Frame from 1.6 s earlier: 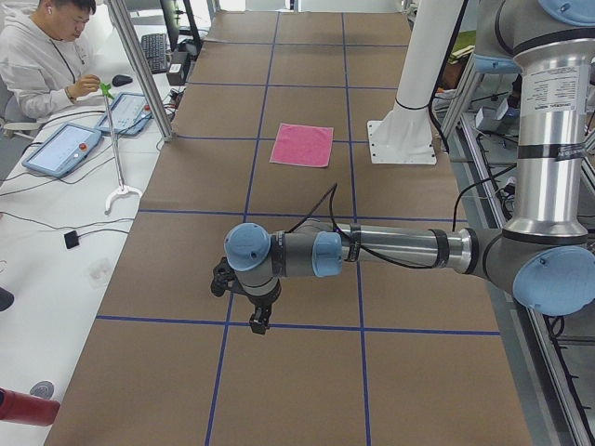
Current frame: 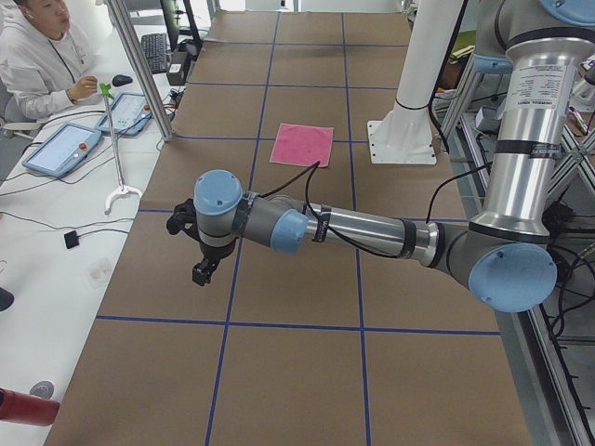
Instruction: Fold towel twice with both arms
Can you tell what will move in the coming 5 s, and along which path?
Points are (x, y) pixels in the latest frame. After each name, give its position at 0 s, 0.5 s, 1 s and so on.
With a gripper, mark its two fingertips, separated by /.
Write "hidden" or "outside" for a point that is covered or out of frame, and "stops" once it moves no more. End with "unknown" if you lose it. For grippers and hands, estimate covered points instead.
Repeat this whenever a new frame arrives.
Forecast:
robot's left gripper: (206, 280)/(227, 252) (206, 245)/(224, 220) (239, 204)/(248, 180) (271, 173)/(272, 149) (300, 160)/(298, 138) (318, 161)/(316, 144) (321, 165)/(319, 150) (324, 167)/(321, 152) (326, 167)/(325, 155) (327, 168)/(325, 157) (326, 168)/(325, 161)
robot's right gripper: (286, 8)/(285, 2) (281, 13)/(283, 8) (278, 28)/(284, 24) (286, 41)/(294, 38) (300, 63)/(311, 61) (309, 72)/(319, 72) stops

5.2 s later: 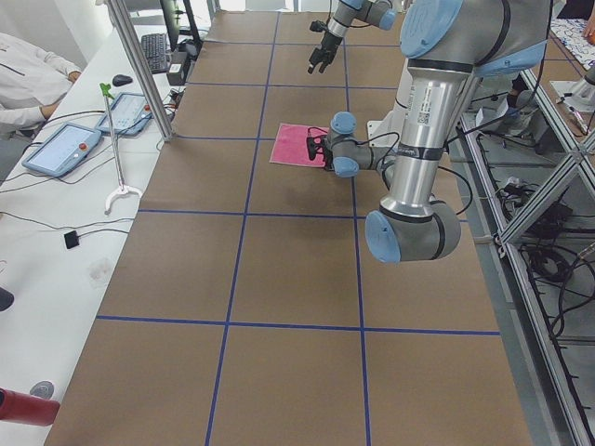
robot's right gripper: (311, 74)/(321, 74) (311, 75)/(322, 74) (316, 82)/(326, 81) (319, 106)/(329, 104) (322, 119)/(332, 118) (323, 123)/(333, 122) (323, 125)/(333, 124) (324, 127)/(333, 126) stops

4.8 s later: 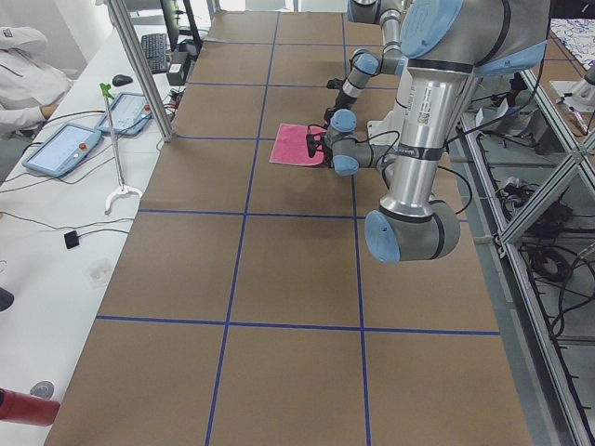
pink and grey towel: (302, 145) (302, 145) (301, 144) (300, 143) (298, 141) (295, 141) (292, 141) stops
robot's left gripper: (325, 162)/(325, 162) (325, 162)/(325, 162) (325, 160)/(325, 160) (326, 150)/(326, 150) (319, 148)/(319, 148) (308, 147)/(308, 147) (299, 146)/(299, 146) (290, 149)/(290, 149) (287, 151)/(287, 151) (285, 152)/(285, 152) (284, 155)/(284, 155)
robot's right gripper: (326, 129)/(334, 129) (327, 129)/(332, 129) (327, 125)/(328, 125) (326, 117)/(326, 117) (319, 111)/(319, 111) (309, 109)/(309, 109) (303, 110)/(303, 110) (296, 111)/(296, 111) (294, 113)/(294, 113) stops

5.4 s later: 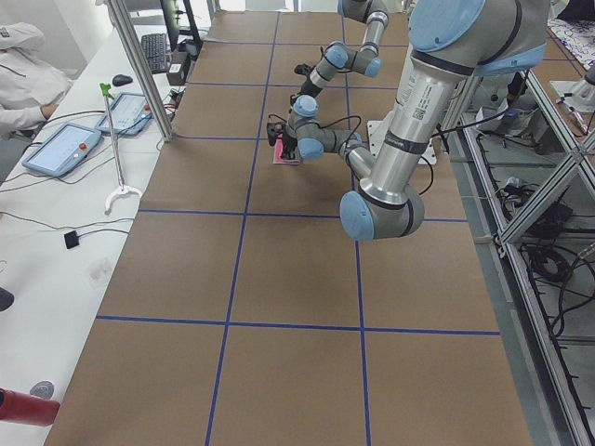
robot's left gripper: (284, 156)/(284, 156) (283, 157)/(283, 157) (280, 158)/(280, 158) (278, 161)/(277, 150) (276, 162)/(274, 144) (279, 160)/(278, 142) (281, 155)/(280, 146) (287, 150)/(287, 150) (288, 152)/(288, 152) (280, 153)/(280, 153) (264, 152)/(264, 152)
robot's right gripper: (292, 114)/(292, 114) (292, 115)/(292, 115) (290, 114)/(292, 114) (285, 112)/(295, 111) (282, 108)/(294, 106) (275, 101)/(287, 97) stops

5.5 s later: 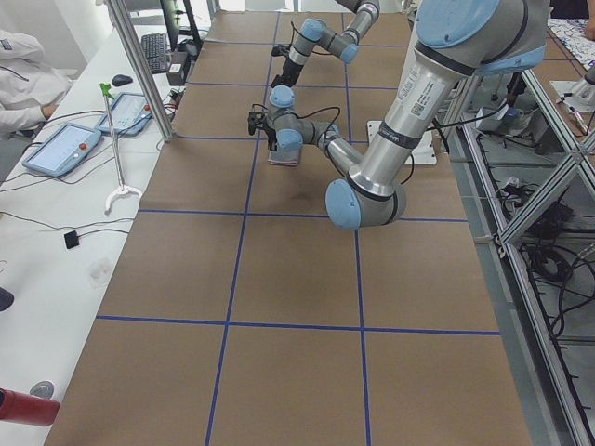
robot's left gripper: (270, 148)/(270, 148) (286, 158)/(286, 144) (299, 160)/(295, 141) (298, 164)/(291, 146) (298, 168)/(291, 152) (298, 167)/(293, 156) stops
robot's right gripper: (274, 98)/(286, 94) (271, 89)/(281, 83) (265, 70)/(272, 63) (263, 60)/(269, 53) stops

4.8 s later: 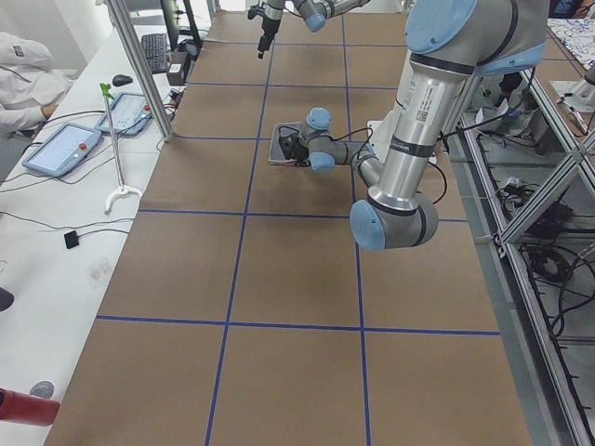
robot's left gripper: (297, 164)/(294, 158) (296, 163)/(294, 159) (295, 162)/(294, 160) (295, 160)/(295, 160) (296, 167)/(296, 166) (292, 166)/(292, 166) (291, 150)/(291, 149) (295, 133)/(295, 133) (293, 128)/(293, 127) (297, 127)/(297, 126) (299, 130)/(298, 122)
robot's right gripper: (263, 60)/(269, 52) (263, 60)/(269, 52) (263, 60)/(269, 52) (263, 60)/(269, 52) (260, 55)/(266, 47) (258, 39)/(261, 30) (262, 26)/(263, 17) (265, 22)/(266, 13) stops

